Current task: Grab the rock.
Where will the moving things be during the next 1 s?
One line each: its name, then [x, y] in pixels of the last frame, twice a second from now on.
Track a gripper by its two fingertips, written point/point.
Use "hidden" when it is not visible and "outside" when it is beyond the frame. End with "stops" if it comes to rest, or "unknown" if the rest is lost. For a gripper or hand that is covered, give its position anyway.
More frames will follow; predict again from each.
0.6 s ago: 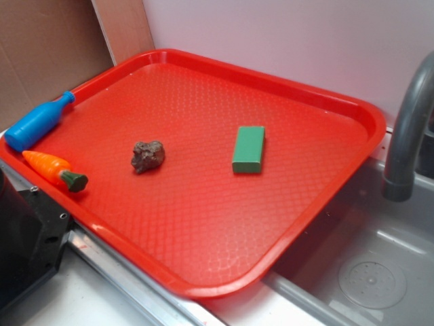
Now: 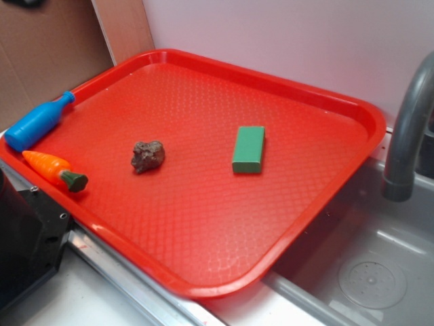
robot's right gripper: [14, 7]/[47, 21] [113, 116]/[143, 140] [136, 150]/[164, 174]

